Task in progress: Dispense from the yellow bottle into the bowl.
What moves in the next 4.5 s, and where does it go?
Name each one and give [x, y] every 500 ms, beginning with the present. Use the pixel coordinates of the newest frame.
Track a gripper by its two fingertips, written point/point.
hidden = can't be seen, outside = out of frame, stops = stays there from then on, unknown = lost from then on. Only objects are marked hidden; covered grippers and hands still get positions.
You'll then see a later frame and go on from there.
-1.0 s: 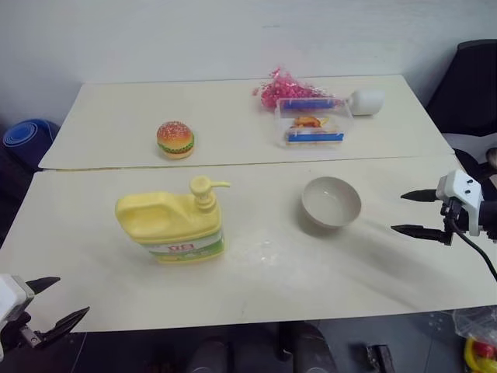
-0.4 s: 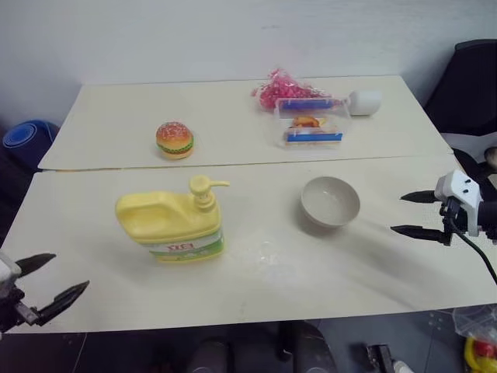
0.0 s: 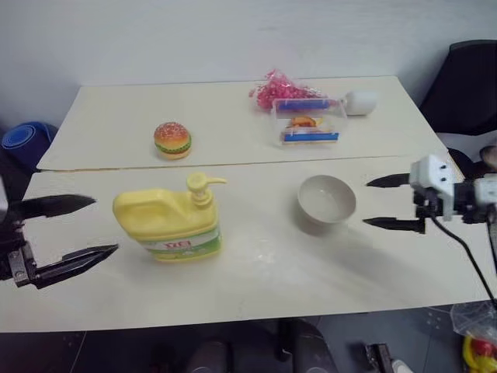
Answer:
grey bowl: [326, 200] [314, 197] [316, 198] [292, 191] [261, 182] [238, 173] [233, 182] stops
yellow pump bottle: [171, 221] [161, 225] stops
left gripper: [96, 200]/[119, 246] [182, 237]/[173, 303] [187, 230]/[181, 293] [184, 211]/[180, 255] [180, 189]/[178, 209] [181, 178]/[180, 184] [184, 173]/[184, 179] [184, 173]/[184, 178] [185, 179]/[185, 185] [191, 176]/[191, 184]
right gripper: [366, 185]/[362, 221] [315, 209]/[317, 239] [308, 214]/[306, 229] [289, 212]/[287, 223] [266, 206]/[265, 217] [249, 199]/[249, 210] [248, 207]/[249, 219] stops

